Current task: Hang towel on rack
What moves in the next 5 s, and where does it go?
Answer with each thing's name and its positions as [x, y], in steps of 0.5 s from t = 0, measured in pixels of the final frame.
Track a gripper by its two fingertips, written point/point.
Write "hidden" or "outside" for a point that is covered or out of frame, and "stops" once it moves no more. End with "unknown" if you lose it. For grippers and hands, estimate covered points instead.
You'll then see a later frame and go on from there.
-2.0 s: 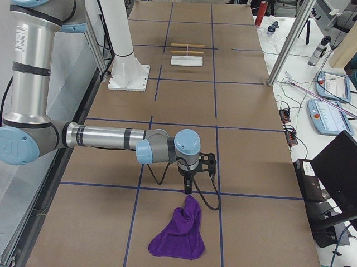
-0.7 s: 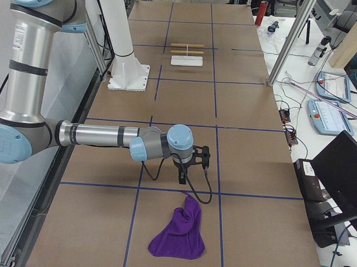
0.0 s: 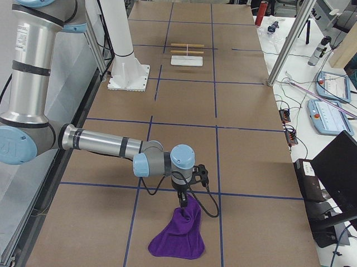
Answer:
purple towel: [180, 233] [180, 233] [180, 233] [181, 228] [187, 202] [193, 177] [199, 136] [199, 102] [195, 76] [194, 58] [196, 54]
left gripper: [184, 207]/[184, 204] [183, 213]/[185, 211] [182, 220]/[186, 219] [181, 219]/[187, 219] [185, 194]/[190, 194] [189, 168]/[193, 168] [195, 121]/[198, 121] [197, 82]/[200, 82] [195, 57]/[198, 57] [194, 39]/[197, 39] [197, 35]/[199, 35]

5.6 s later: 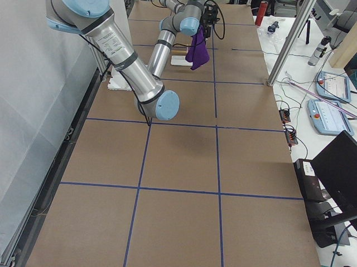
left gripper: [199, 31]/[202, 31] [199, 29]/[202, 29] [199, 27]/[202, 27] [199, 27]/[201, 27] [197, 34]/[200, 34] [196, 42]/[198, 42] [194, 48]/[197, 48] [192, 51]/[196, 51] [192, 52]/[196, 52] [192, 53]/[196, 53] [193, 59]/[195, 58]
right gripper: [198, 28]/[201, 28] [198, 27]/[201, 27] [198, 27]/[201, 27] [198, 27]/[201, 27] [198, 32]/[202, 32] [199, 38]/[202, 38] [195, 36]/[198, 36] [193, 34]/[196, 34] stops

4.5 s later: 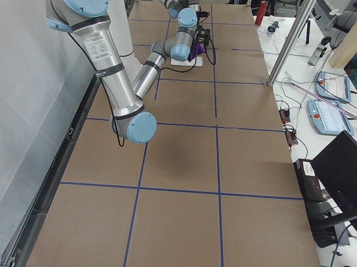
left gripper: [192, 52]/[196, 52] [193, 59]/[195, 58] [193, 65]/[195, 63] [194, 94]/[195, 92] [194, 129]/[194, 127] [194, 164]/[194, 162] [192, 177]/[192, 175] [188, 181]/[188, 178] [185, 184]/[185, 181] stops

